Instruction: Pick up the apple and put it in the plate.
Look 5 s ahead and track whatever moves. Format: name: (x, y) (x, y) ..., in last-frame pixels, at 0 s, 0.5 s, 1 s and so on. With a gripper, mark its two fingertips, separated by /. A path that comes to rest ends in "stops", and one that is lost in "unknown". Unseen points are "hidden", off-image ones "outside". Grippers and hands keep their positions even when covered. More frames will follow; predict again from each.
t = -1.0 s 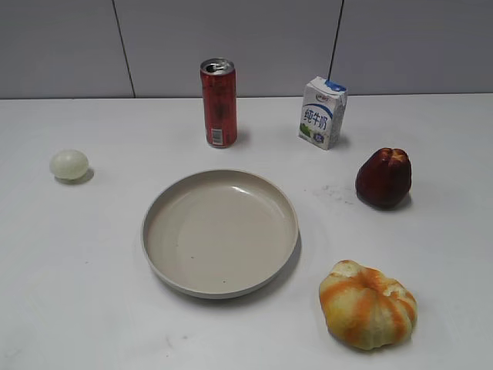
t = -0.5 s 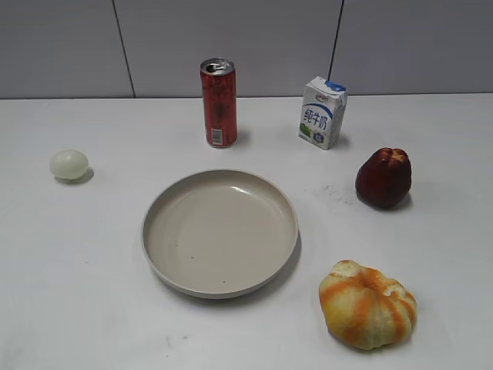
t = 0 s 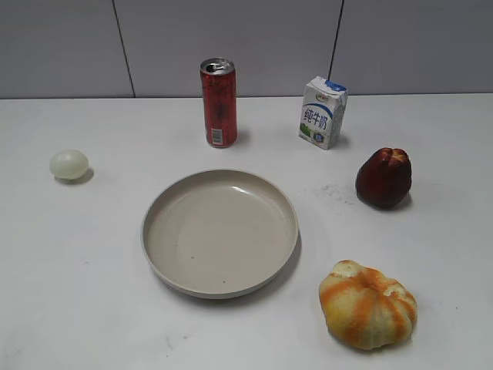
dark red apple: (384, 178) (384, 178) (384, 178) (364, 177) (293, 175) (225, 198) (219, 224) stops
robot's right gripper: outside (410, 95)/(456, 99) (371, 146)/(412, 149) (371, 167)/(410, 169) (335, 144)/(376, 139) (194, 201)/(234, 184) (197, 208)/(240, 188) (290, 61)/(332, 55) (439, 38)/(483, 43) outside outside

